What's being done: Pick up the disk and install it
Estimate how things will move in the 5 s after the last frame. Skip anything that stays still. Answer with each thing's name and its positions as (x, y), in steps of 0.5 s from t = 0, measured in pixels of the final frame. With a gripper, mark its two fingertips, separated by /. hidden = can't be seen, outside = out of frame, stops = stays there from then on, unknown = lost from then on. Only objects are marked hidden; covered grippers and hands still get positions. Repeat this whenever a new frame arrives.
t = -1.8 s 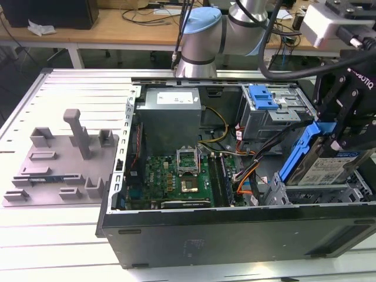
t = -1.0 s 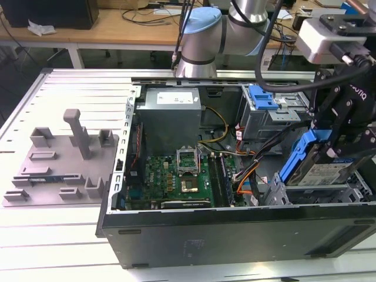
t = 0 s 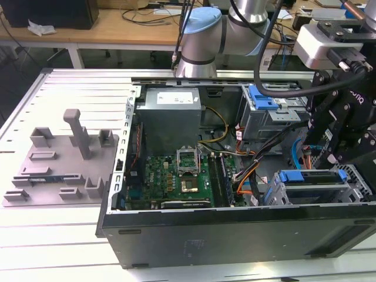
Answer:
gripper: (309, 146)/(320, 167) (309, 145)/(321, 168) (309, 145)/(321, 168) (309, 145)/(321, 168) (307, 142)/(319, 164) (304, 138)/(317, 158) (306, 140)/(319, 158) (305, 137)/(319, 154) (318, 132)/(333, 147) (324, 133)/(339, 148) (323, 133)/(334, 148)

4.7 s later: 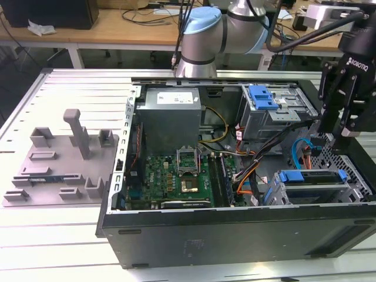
gripper: (324, 133)/(336, 148) (322, 134)/(332, 148) (323, 135)/(331, 149) (324, 132)/(333, 144) (328, 131)/(338, 142) (327, 126)/(336, 135) (320, 121)/(328, 128) (318, 128)/(324, 133) (317, 133)/(321, 138) stops

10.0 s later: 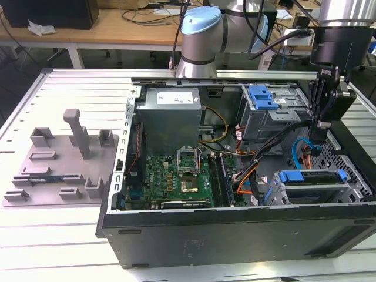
black SATA power connector: (317, 140) (317, 140) (317, 141) (317, 142) (318, 144) (319, 146) (321, 148) (322, 150) (324, 152) (325, 153) (326, 154)
gripper: (316, 139)/(318, 141) (316, 139)/(318, 141) (317, 139)/(318, 141) (316, 140)/(318, 142) (317, 142)/(319, 144) (320, 144)/(321, 146) (320, 145)/(321, 147) (321, 147)/(322, 149) (325, 150)/(326, 152) (326, 152)/(328, 154) (328, 153)/(329, 155)

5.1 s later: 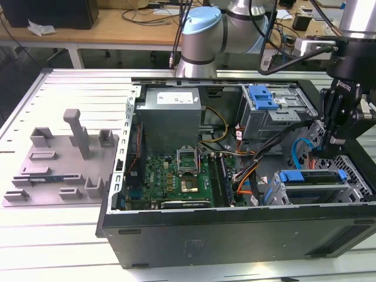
black SATA power connector: (326, 155) (326, 155) (325, 154) (324, 153) (325, 155) (326, 157) (326, 157) (328, 159) (329, 161) stops
gripper: (328, 153)/(329, 155) (328, 153)/(329, 155) (325, 153)/(327, 155) (325, 151)/(327, 154) (324, 150)/(326, 153) (326, 156)/(328, 159) (326, 155)/(328, 158) (328, 157)/(329, 160) (329, 160)/(331, 163) stops

